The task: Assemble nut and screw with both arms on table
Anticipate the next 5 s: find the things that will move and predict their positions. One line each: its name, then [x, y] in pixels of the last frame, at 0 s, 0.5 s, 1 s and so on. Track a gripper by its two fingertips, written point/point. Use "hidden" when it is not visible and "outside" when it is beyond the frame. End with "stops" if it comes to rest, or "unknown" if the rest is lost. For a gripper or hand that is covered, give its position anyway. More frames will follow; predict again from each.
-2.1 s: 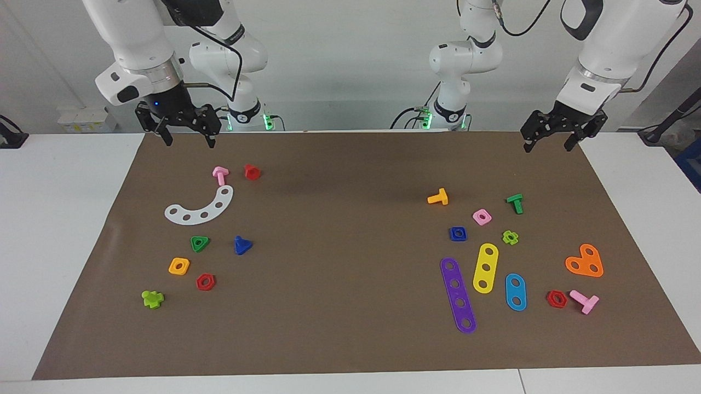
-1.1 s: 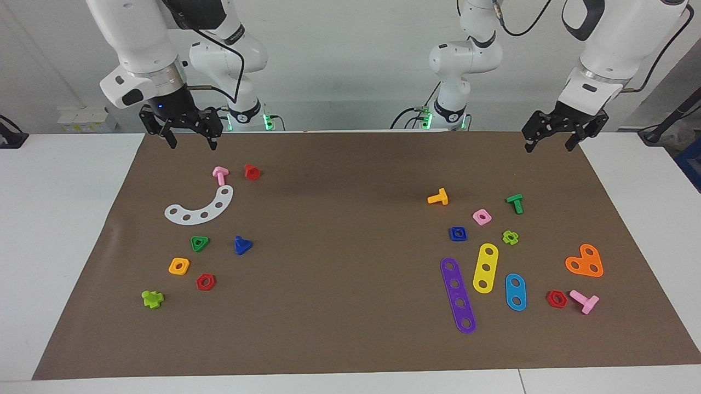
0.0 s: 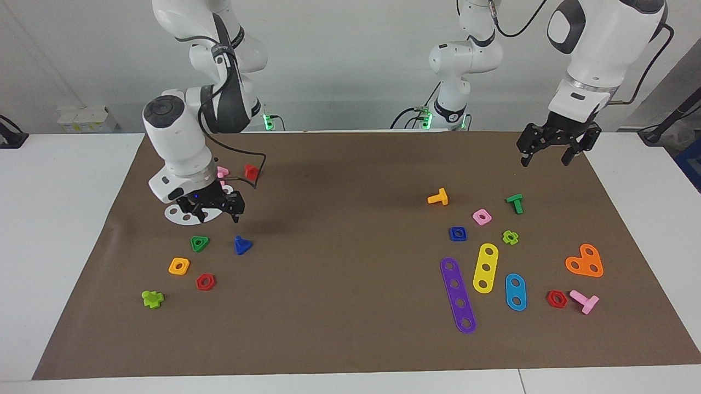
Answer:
blue triangular-head screw: [243, 245] [243, 245] [243, 245] [253, 244] [287, 239] [316, 234] [349, 237] stops
blue square nut: [458, 233] [458, 233] [458, 233] [458, 233] [458, 233] [458, 233] [460, 234] [448, 234] [400, 229] [361, 226] [357, 229]
robot's left gripper: [527, 163]/[565, 162] [492, 188]/[528, 188] [476, 220]/[507, 219] [454, 235]/[484, 236] [451, 240]/[477, 240] [450, 235]/[473, 235] [453, 236]/[467, 236] [455, 237]/[470, 237] [397, 231]/[413, 233] [347, 226]/[362, 228] [342, 234]/[357, 236]
robot's right gripper: [205, 222]/[236, 223] [227, 243]/[253, 242] [232, 243]/[250, 242] [237, 245]/[244, 245] [287, 236]/[293, 235] [334, 230]/[341, 230] [343, 235]/[354, 235] [315, 226]/[347, 228] [247, 194]/[281, 202] [184, 182]/[219, 189] [157, 167]/[195, 171]

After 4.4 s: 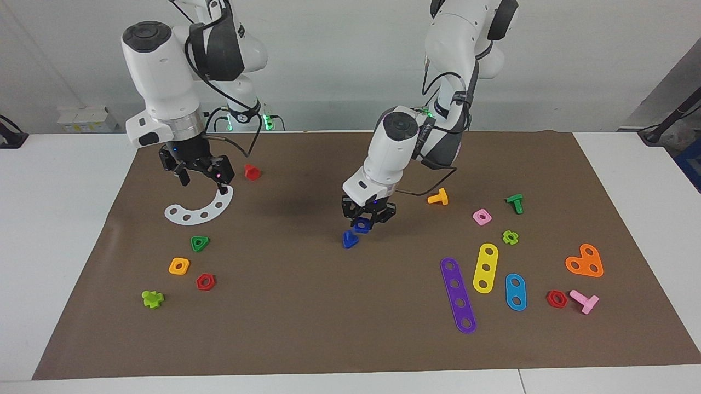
blue square nut: [363, 225] [358, 229] [353, 232] stops
robot's left gripper: [353, 225]/[368, 228] [342, 232]/[357, 234] [343, 236]/[358, 238] [344, 235]/[359, 237] [342, 236]/[357, 238] [343, 233]/[358, 235] [341, 230]/[355, 232] [340, 233]/[355, 235] [336, 234]/[367, 238] [389, 239]/[422, 238] [492, 184]/[528, 181]
robot's right gripper: [189, 184]/[223, 192] [161, 172]/[199, 177] [155, 156]/[195, 157] [158, 151]/[199, 151] stops

